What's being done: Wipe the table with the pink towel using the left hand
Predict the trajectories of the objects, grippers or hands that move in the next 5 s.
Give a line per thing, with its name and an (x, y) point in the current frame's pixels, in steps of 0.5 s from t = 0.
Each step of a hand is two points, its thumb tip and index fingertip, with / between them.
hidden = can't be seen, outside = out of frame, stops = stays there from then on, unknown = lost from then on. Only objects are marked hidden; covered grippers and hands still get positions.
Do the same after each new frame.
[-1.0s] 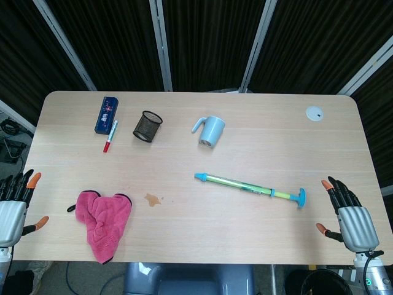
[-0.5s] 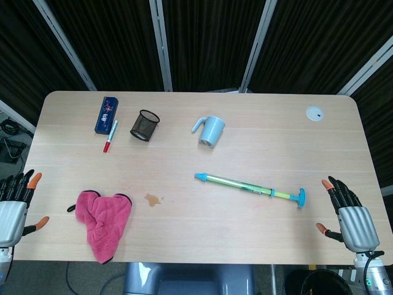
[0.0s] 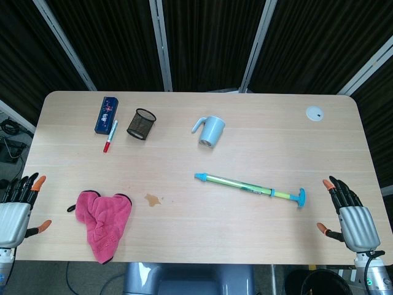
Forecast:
pink towel: (103, 222) (103, 222) (103, 222) (103, 222) (100, 221) (96, 218) (99, 216) (108, 209) (133, 192) (160, 196) (154, 195)
black mesh pen holder: (141, 124) (138, 123) (135, 122) (132, 121) (131, 121) (133, 121) (136, 122) (139, 123) (142, 125) (144, 125) (145, 126)
left robot hand: (50, 221)/(45, 177) (64, 234)/(69, 189) (99, 248)/(111, 206) (102, 248)/(112, 207) (91, 239)/(99, 200) (80, 228)/(84, 194) (87, 219)/(88, 197) (95, 209)/(95, 196) (122, 191)/(124, 179) (155, 197)/(158, 185) (148, 197)/(151, 186)

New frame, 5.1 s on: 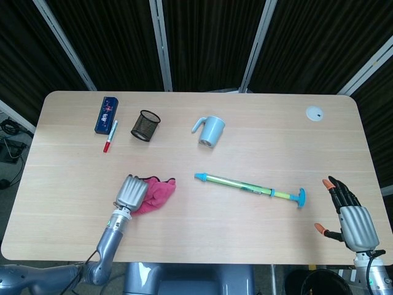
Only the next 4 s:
pink towel: (150, 195) (117, 185) (96, 173) (116, 184) (146, 192) (140, 185) (117, 169) (108, 148) (104, 167)
black mesh pen holder: (146, 126) (145, 125) (142, 125) (140, 123) (138, 123) (137, 122) (135, 122) (132, 121) (131, 120)
left robot hand: (145, 197)/(147, 185) (103, 184)/(103, 173) (80, 172)/(80, 161) (109, 184)/(111, 173) (150, 196)/(153, 185) (141, 185)/(143, 174) (108, 165)/(108, 154) (93, 148)/(90, 129) (91, 158)/(88, 123)

